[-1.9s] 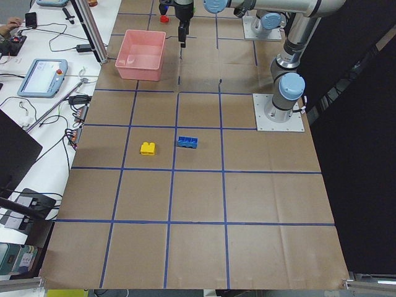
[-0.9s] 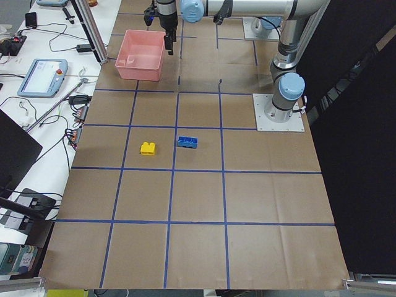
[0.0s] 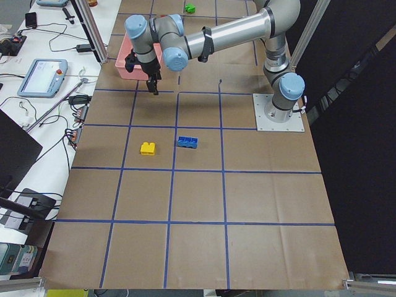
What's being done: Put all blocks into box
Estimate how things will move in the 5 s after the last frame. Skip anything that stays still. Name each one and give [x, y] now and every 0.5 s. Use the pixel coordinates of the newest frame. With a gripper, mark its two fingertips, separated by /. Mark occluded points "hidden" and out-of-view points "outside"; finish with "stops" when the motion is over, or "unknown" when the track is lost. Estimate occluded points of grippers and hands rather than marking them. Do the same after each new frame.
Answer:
long blue block: [187, 142] [187, 142] [187, 142] [182, 134] [176, 125] [167, 111] [145, 70] [143, 60] [146, 57] [147, 57] [148, 61]
robot's left gripper: [157, 96]/[160, 82] [164, 131]/[170, 115] [177, 146]/[183, 131] [183, 147]/[187, 137] [176, 134]/[178, 128] [156, 100]/[157, 95] [139, 68]/[141, 63] [139, 56]/[140, 52] [143, 55]/[145, 52] [144, 57]/[146, 53] [137, 59]/[141, 49]
robot's right gripper: outside outside outside outside outside [189, 4]/[183, 0] [190, 10]/[184, 6] [193, 11]/[186, 7] [194, 11]/[188, 7] [193, 10]/[189, 7] [185, 1]/outside

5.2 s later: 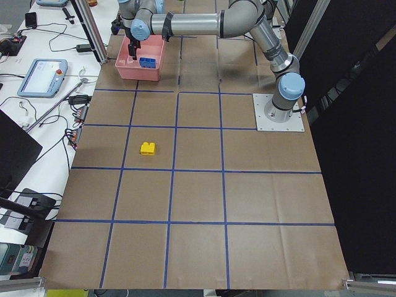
yellow block: [148, 148] [148, 148] [148, 149] [148, 149] [148, 149] [144, 124] [140, 96] [136, 70] [140, 60] [142, 55] [142, 56]
robot's left gripper: [134, 63]/[137, 52] [135, 93]/[140, 80] [144, 130]/[149, 115] [144, 153]/[150, 139] [146, 154]/[150, 144] [145, 145]/[149, 136] [139, 110]/[144, 102] [134, 75]/[137, 68] [137, 59]/[140, 52] [139, 55]/[144, 46] [138, 58]/[142, 48]
robot's right gripper: outside outside [152, 17]/[152, 11] [149, 37]/[150, 31] [149, 36]/[151, 28] [153, 12]/[156, 5] [156, 2]/outside [161, 12]/[165, 6] [164, 22]/[168, 15] [166, 22]/[169, 17] [164, 16]/[166, 13]

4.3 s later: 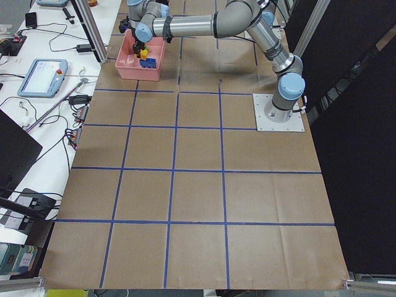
robot's left gripper: [140, 57]/[143, 50] [138, 56]/[143, 46] [141, 62]/[144, 51] [147, 65]/[150, 54] [154, 63]/[156, 51] [156, 58]/[158, 46] [157, 48]/[159, 36] [163, 44]/[165, 32] [173, 44]/[174, 32] [188, 46]/[189, 34] [188, 46]/[189, 34]
robot's right gripper: [165, 22]/[168, 16] [166, 20]/[167, 17] [160, 3]/outside outside [153, 24]/[155, 21] [152, 33]/[153, 29] [149, 30]/[153, 21] [160, 8]/outside outside outside outside

